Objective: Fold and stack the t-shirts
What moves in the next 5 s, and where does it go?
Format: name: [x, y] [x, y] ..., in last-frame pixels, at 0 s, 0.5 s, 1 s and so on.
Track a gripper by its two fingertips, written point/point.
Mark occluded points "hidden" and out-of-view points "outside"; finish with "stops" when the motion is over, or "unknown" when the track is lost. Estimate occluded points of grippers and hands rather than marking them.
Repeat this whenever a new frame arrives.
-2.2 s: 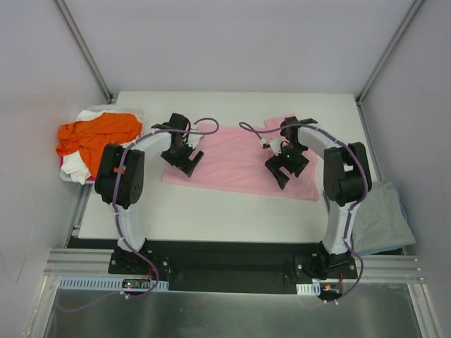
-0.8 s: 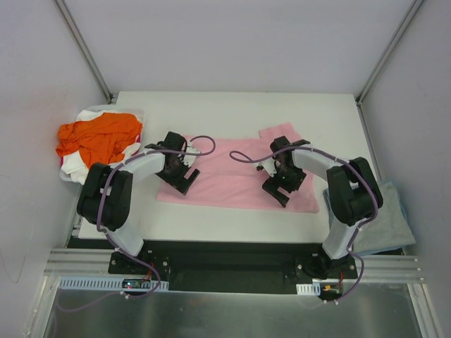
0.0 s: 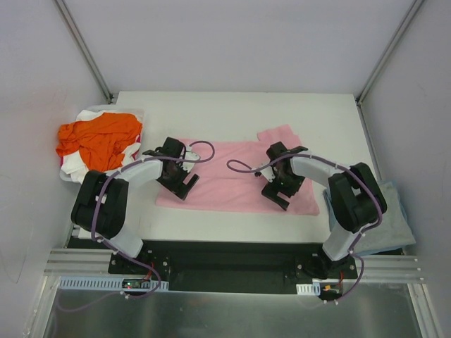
robot's left gripper: [167, 185]/[183, 198] [168, 167]/[186, 181] [179, 135]/[196, 149] [173, 116]/[191, 130] [174, 117]/[191, 131] [174, 124]/[190, 137] [173, 126]/[190, 139] [174, 126]/[190, 139] [174, 126]/[190, 139] [173, 127]/[190, 140] [173, 131]/[189, 144]
robot's right gripper: [284, 208]/[295, 191] [282, 185]/[296, 166] [279, 147]/[293, 130] [283, 133]/[298, 118] [278, 132]/[293, 119] [277, 132]/[291, 121] [275, 131]/[290, 121] [274, 127]/[290, 118] [273, 127]/[289, 119] [274, 135]/[289, 127] [276, 134]/[288, 127]

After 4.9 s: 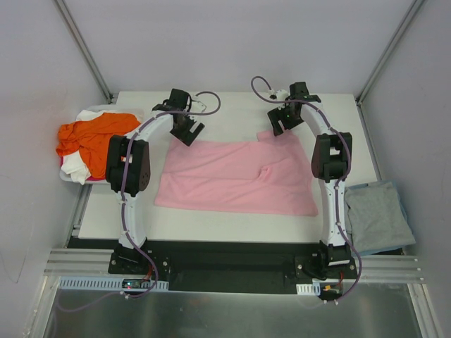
robot's left gripper: [173, 131]/[189, 143] [171, 130]/[187, 143] [169, 133]/[186, 145] [171, 135]/[188, 145] [172, 133]/[188, 144] [169, 135]/[185, 144] [171, 139]/[186, 147] [176, 142]/[183, 146] [179, 143]/[180, 144] stops
robot's right gripper: [275, 135]/[289, 127] [276, 134]/[288, 127] [276, 135]/[288, 128] [276, 136]/[289, 129] [276, 136]/[288, 129] [276, 137]/[288, 130] [277, 138]/[288, 131] [277, 138]/[288, 131] [282, 136]/[282, 136] [284, 137]/[284, 137] [287, 134]/[287, 134]

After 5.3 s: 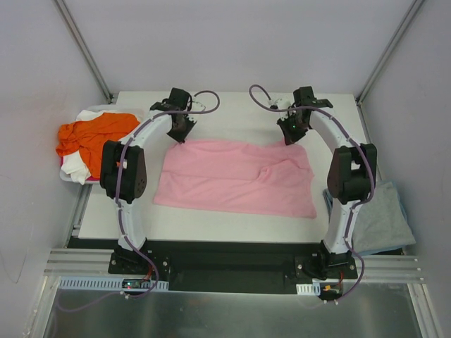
pink t-shirt: [237, 177] [237, 181] [238, 183] [238, 186] [238, 188] [238, 190] stops
robot's left gripper: [181, 141]/[181, 142] [182, 153]/[183, 153] [181, 150]/[182, 150] [180, 152]/[180, 152] [178, 158]/[179, 159] [176, 166]/[176, 166] [173, 166]/[176, 168] [172, 166]/[174, 168] [169, 173]/[172, 175] [166, 177]/[170, 180] [175, 157]/[184, 164]
robot's right gripper: [287, 143]/[287, 143] [291, 154]/[291, 154] [292, 155]/[292, 155] [294, 160]/[294, 160] [293, 167]/[293, 167] [293, 177]/[293, 177] [293, 182]/[293, 182] stops

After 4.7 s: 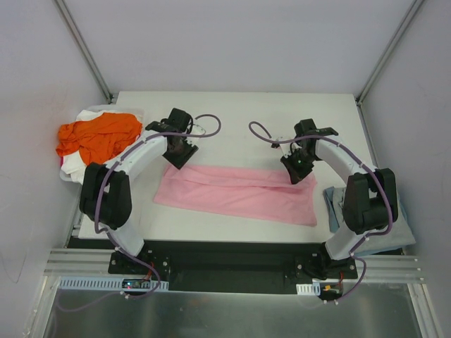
pink t-shirt: [238, 194] [238, 194] [238, 194] [238, 194] [238, 194] [238, 194] [238, 194] [239, 197] [241, 201] [244, 204] [246, 208]
robot's left gripper: [171, 160]/[180, 168] [172, 154]/[181, 161] [170, 156]/[178, 162] [168, 163]/[176, 169] [168, 165]/[176, 171] [171, 169]/[175, 172] [171, 169]/[172, 169] [168, 180]/[168, 181] [167, 182]/[169, 183] [167, 183]/[170, 185] [169, 176]/[172, 178]
robot's right gripper: [293, 183]/[293, 183] [293, 183]/[293, 183] [293, 183]/[293, 183] [293, 183]/[293, 183] [293, 183]/[293, 183] [293, 183]/[293, 183] [293, 183]/[293, 183] [295, 186]/[295, 186] [297, 191]/[297, 191] [298, 201]/[298, 201] [296, 212]/[297, 211]

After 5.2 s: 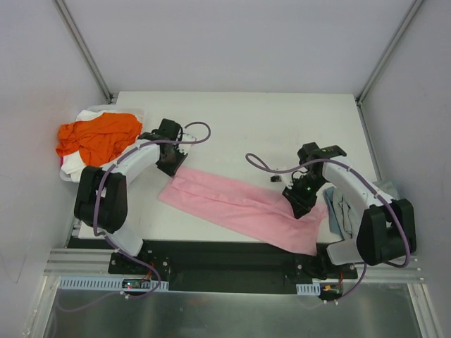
pink t-shirt: [247, 209] [247, 209] [247, 209] [247, 209] [247, 209] [247, 209] [246, 208] [239, 191] [232, 174] stops
robot's left gripper: [170, 173]/[173, 176] [171, 171]/[174, 173] [173, 166]/[176, 168] [177, 158]/[182, 161] [179, 162]/[184, 165] [180, 167]/[184, 170] [179, 167]/[185, 171] [178, 167]/[183, 171] [179, 159]/[185, 163] [179, 158]/[185, 162] [168, 154]/[175, 158]
robot's right gripper: [296, 217]/[297, 214] [296, 224]/[298, 220] [295, 214]/[300, 203] [294, 196]/[303, 184] [297, 205]/[305, 193] [297, 214]/[305, 202] [295, 218]/[305, 204] [292, 204]/[303, 188] [279, 171]/[291, 155] [282, 157]/[295, 142] [268, 170]/[277, 155]

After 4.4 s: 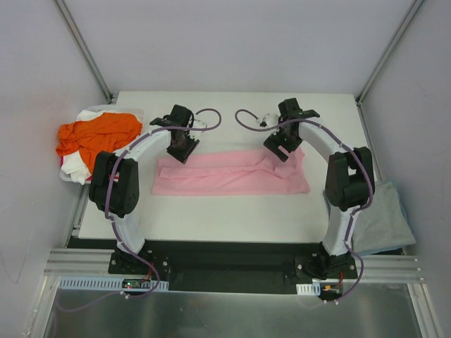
robot's left gripper: [180, 158]/[185, 162] [174, 154]/[180, 158] [167, 155]/[174, 159] stops
robot's right gripper: [282, 160]/[295, 144] [267, 167]/[277, 151] [268, 171]/[276, 158] [266, 164]/[273, 154] [268, 162]/[274, 152] [268, 166]/[274, 157] [267, 167]/[272, 159] [268, 166]/[270, 163] [271, 164]/[273, 161] [273, 178]/[275, 174] [274, 176]/[279, 168]

